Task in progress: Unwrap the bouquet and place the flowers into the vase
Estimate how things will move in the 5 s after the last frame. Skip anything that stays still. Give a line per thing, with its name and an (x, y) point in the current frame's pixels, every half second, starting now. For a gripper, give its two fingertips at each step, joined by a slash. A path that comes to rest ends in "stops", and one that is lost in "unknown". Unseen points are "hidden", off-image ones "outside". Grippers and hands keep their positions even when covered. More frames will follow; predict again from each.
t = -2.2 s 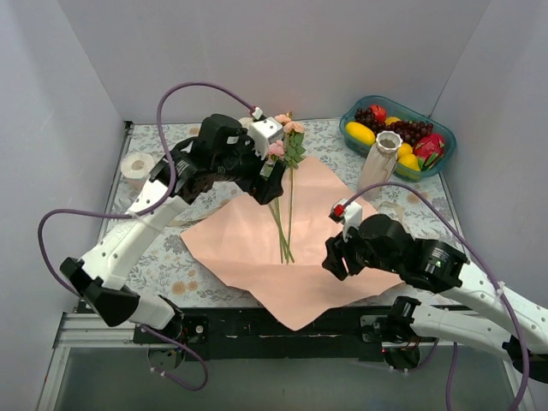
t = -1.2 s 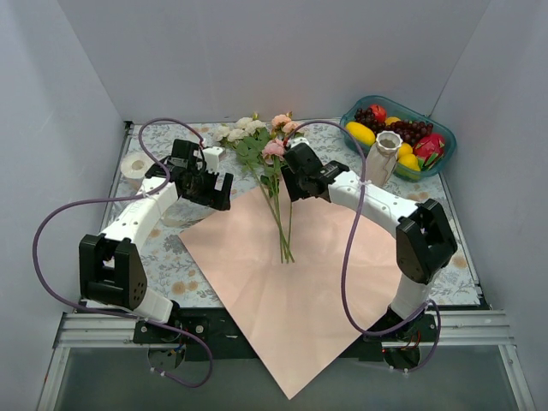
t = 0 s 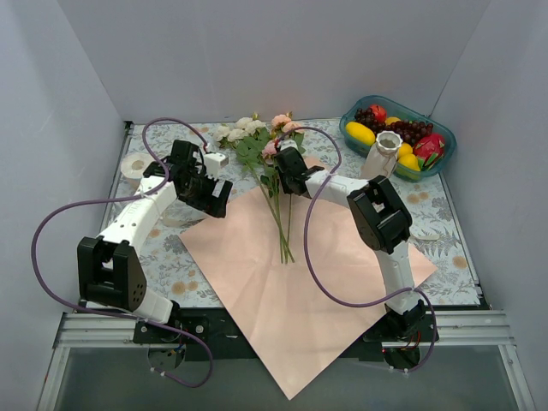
peach rose stem: (290, 173) (289, 176) (328, 106) (390, 42) (422, 37) (421, 47) (407, 53) (401, 81) (386, 91) (367, 91) (368, 95)
robot's left gripper: (202, 204)/(225, 215) (198, 201)/(222, 213) (198, 193)/(222, 206) (199, 187)/(224, 200) (203, 185)/(227, 197) (202, 183)/(227, 196) (203, 183)/(227, 195) (204, 182)/(228, 194) (204, 182)/(228, 194) (205, 181)/(229, 193) (197, 183)/(223, 192)
robot's right gripper: (289, 185)/(294, 183) (294, 184)/(294, 184) (309, 108)/(309, 108) (400, 25)/(400, 25) (424, 38)/(424, 38) (427, 52)/(427, 52) (406, 62)/(406, 62) (395, 85)/(404, 87) (391, 102)/(421, 107) (353, 140)/(380, 140) (279, 196)/(293, 190)

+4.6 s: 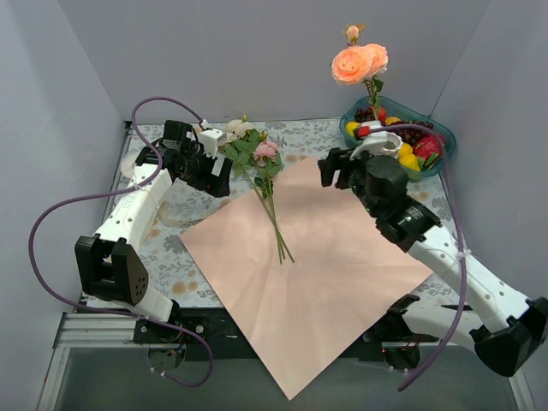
pink rose stem: (269, 184) (268, 185) (268, 185) (267, 186) (267, 185) (270, 161) (272, 136) (275, 123) (411, 65) (450, 57) (440, 59)
white rose stem: (259, 174) (259, 174) (259, 174) (259, 174) (259, 173) (258, 161) (256, 149) (257, 186) stops
robot's left gripper: (205, 182)/(229, 193) (194, 182)/(220, 192) (193, 187)/(219, 197) stops
robot's right gripper: (319, 161)/(343, 156) (272, 197)/(283, 191) (267, 177)/(272, 175) (266, 183)/(276, 179) (268, 187)/(275, 184) (273, 190)/(273, 190) (274, 143)/(274, 143) (280, 136)/(280, 136) (397, 67)/(397, 67) (450, 62)/(450, 62) (437, 67)/(437, 67)

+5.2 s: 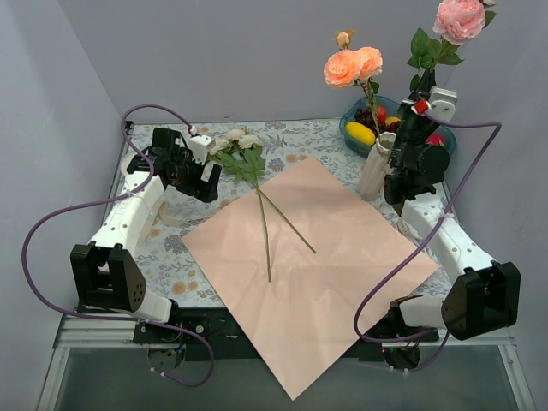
pink rose stem: (435, 60) (434, 57) (435, 50) (427, 68) (411, 104) (408, 110) stops
white rose stem: (257, 188) (257, 188) (257, 188) (257, 188) (257, 188) (257, 188) (257, 188) (257, 188) (256, 188) (255, 188) (246, 165)
robot's left gripper: (192, 185)/(217, 197) (193, 187)/(218, 198) (194, 188)/(219, 198) (194, 187)/(219, 198) (194, 187)/(219, 197) (195, 185)/(219, 195) (178, 186)/(205, 190) (174, 187)/(201, 192) stops
robot's right gripper: (432, 68)/(432, 68) (429, 66)/(429, 66) (433, 56)/(433, 56) (423, 76)/(423, 76) (400, 83)/(435, 92) (361, 92)/(399, 91) (263, 195)/(284, 181) (253, 214)/(269, 204) (249, 203)/(262, 196) (250, 204)/(262, 198) (256, 198)/(256, 198)

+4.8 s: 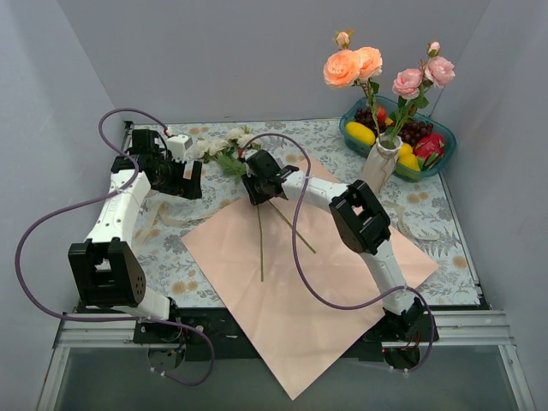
white rose stem: (254, 188) (237, 138) (268, 70) (366, 12) (417, 21) (421, 31) (425, 40) (419, 57) (406, 74) (393, 86) (385, 87)
robot's left gripper: (175, 189)/(201, 195) (173, 185)/(200, 191) (175, 174)/(200, 182) (176, 175)/(201, 183) (176, 175)/(201, 183) (177, 176)/(201, 183) (179, 178)/(202, 185) (178, 177)/(202, 184) (177, 175)/(201, 182) (176, 174)/(200, 181) (174, 171)/(200, 175)
robot's right gripper: (252, 201)/(257, 198) (249, 184)/(249, 184) (250, 84)/(250, 84) outside (412, 43)/(412, 43) (426, 49)/(426, 49) (427, 52)/(427, 52) (413, 74)/(413, 74) (390, 85)/(425, 85) (387, 98)/(422, 92) (281, 173)/(302, 146)

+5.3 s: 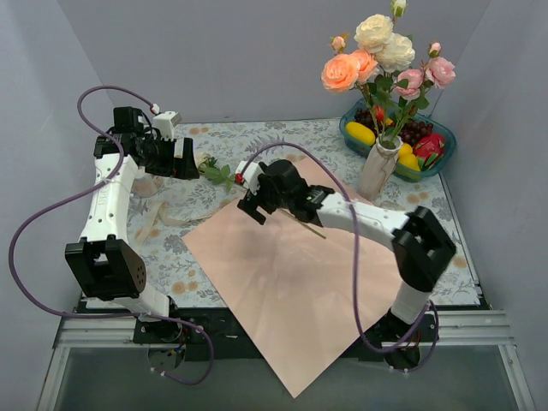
white rose stem: (241, 187) (241, 187) (241, 187) (238, 181) (235, 174) (270, 98) (352, 45) (428, 46) (461, 43) (445, 43) (439, 44)
robot's left gripper: (173, 171)/(199, 175) (173, 170)/(199, 175) (174, 171)/(199, 176) (175, 180)/(201, 184) (174, 182)/(200, 188) (173, 180)/(199, 189) (173, 179)/(199, 187) (174, 175)/(199, 183) (174, 172)/(199, 179) (175, 168)/(200, 174) (175, 167)/(200, 173)
robot's right gripper: (247, 210)/(259, 186) (241, 184)/(254, 166) (243, 197)/(253, 186) (247, 195)/(250, 192) (241, 180)/(241, 180) (242, 107)/(242, 107) (364, 65)/(364, 65) (427, 58)/(427, 58) (457, 47)/(457, 47) (440, 48)/(440, 48) (433, 52)/(433, 52)

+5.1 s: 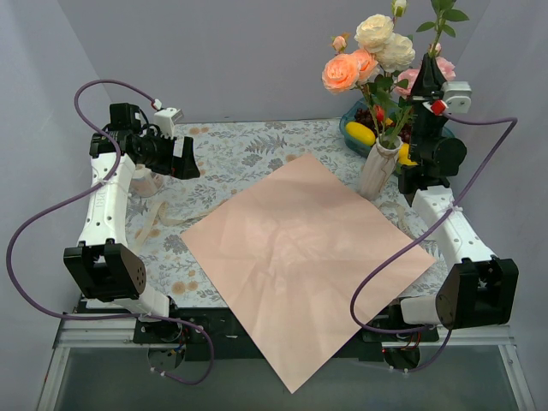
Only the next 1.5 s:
white rose stem: (437, 45) (427, 60) (418, 75) (410, 87)
robot's left gripper: (175, 167)/(200, 174) (175, 161)/(200, 167) (177, 156)/(201, 162) (175, 179)/(201, 181)
robot's right gripper: (431, 53)/(431, 53) (407, 66)/(439, 65) (405, 76)/(447, 75) (353, 178)/(380, 172)

